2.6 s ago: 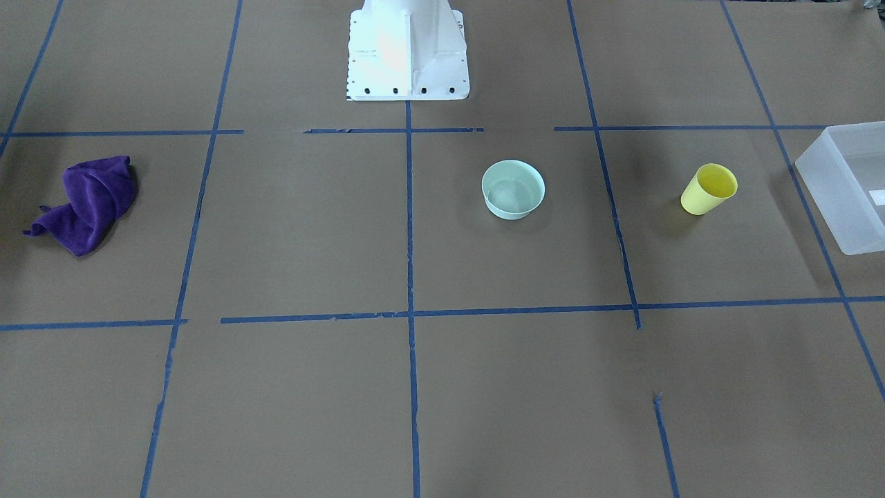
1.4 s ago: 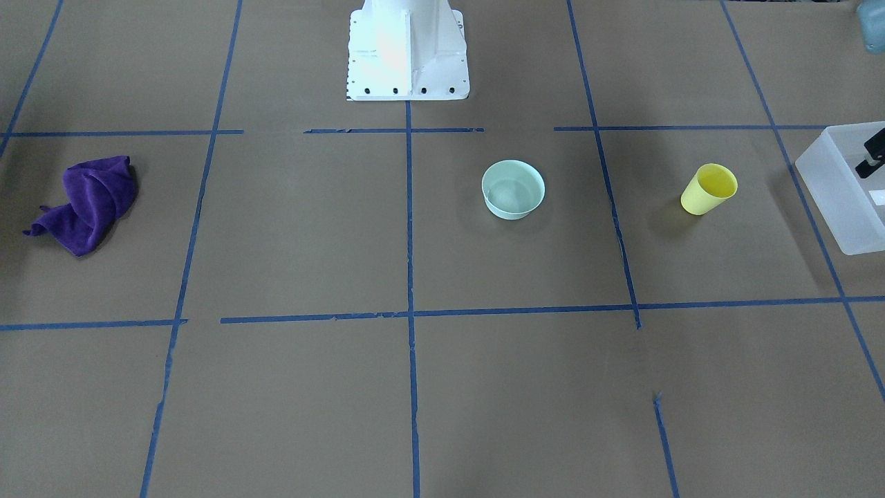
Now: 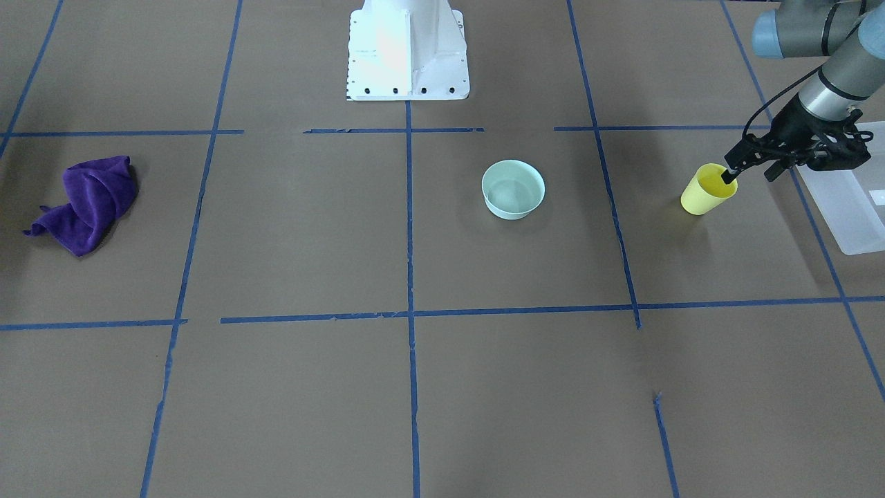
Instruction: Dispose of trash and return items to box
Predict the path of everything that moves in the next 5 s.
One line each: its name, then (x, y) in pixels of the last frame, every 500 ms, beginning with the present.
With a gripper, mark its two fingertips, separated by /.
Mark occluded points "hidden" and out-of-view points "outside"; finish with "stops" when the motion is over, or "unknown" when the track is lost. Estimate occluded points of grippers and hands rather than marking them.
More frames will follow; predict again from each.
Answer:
yellow cup: (708, 190) (708, 190) (708, 190) (708, 190) (758, 187) (809, 184) hidden hidden hidden hidden hidden
robot's left gripper: (763, 180)/(723, 182) (754, 182)/(715, 184) (745, 184)/(710, 186) (723, 187)/(719, 188) (727, 180)/(725, 180) (797, 176)/(795, 176) outside outside outside outside outside
robot's right gripper: outside outside outside outside outside outside outside (35, 203)/outside (94, 192)/(51, 192) (113, 182)/(70, 181) (113, 184)/(83, 183)

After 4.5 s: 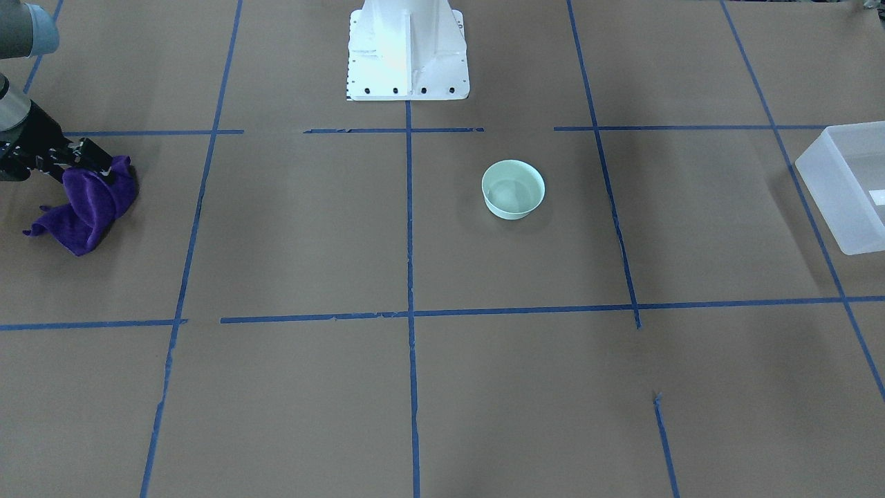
purple cloth: (87, 205) (88, 206) (80, 208) (57, 214) (33, 219) hidden hidden hidden hidden hidden hidden
robot's right gripper: (113, 182)/(70, 181) (112, 184)/(86, 184) (105, 188)/(103, 188) (86, 183)/(84, 183) (26, 187)/(23, 187) outside outside outside outside outside outside

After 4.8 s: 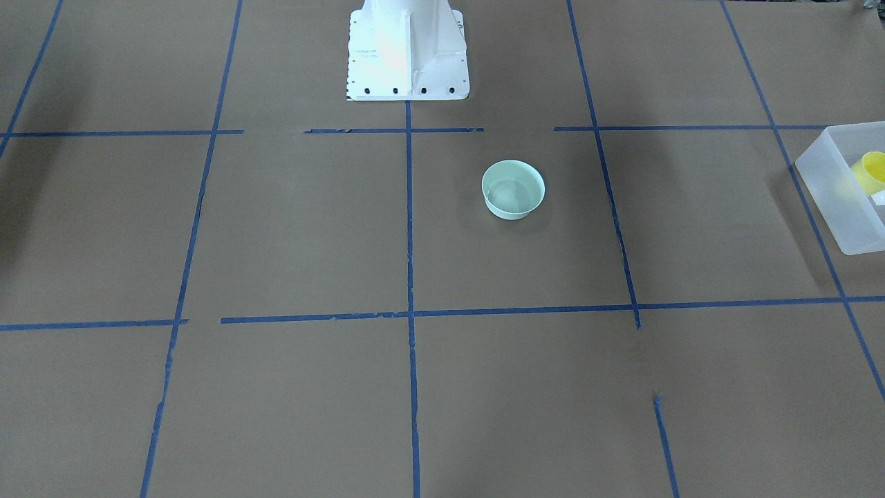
robot's left gripper: outside outside/(859, 196) (791, 194)/(748, 193) (673, 193)/(631, 195) (627, 189)/(585, 191) (612, 186)/(570, 188) (591, 194)/(549, 196) (580, 190)/(538, 192) (568, 191)/(527, 192) (552, 191)/(516, 193) (535, 191)/(527, 192)

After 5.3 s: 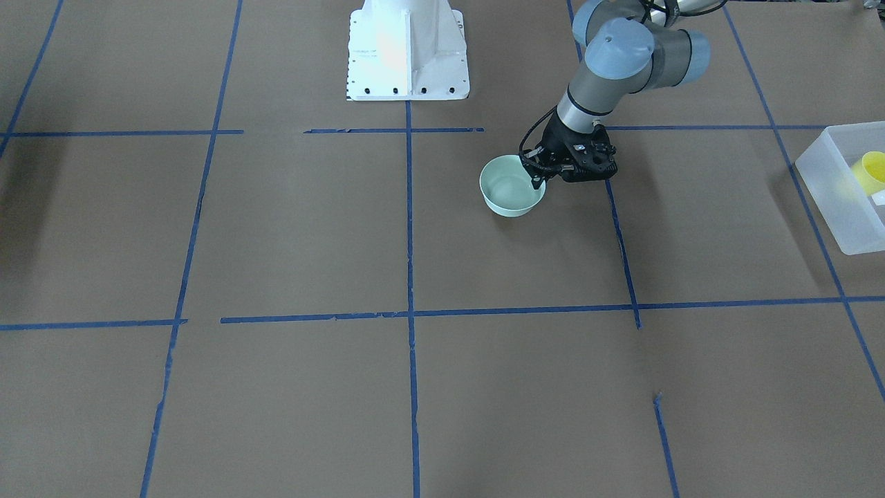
pale green bowl: (512, 185) (587, 195) hidden hidden hidden hidden hidden hidden hidden hidden hidden
robot's left gripper: (538, 186)/(537, 187) (608, 194)/(607, 194) (713, 212)/(711, 213) (852, 225)/(850, 225) outside outside outside outside outside outside outside

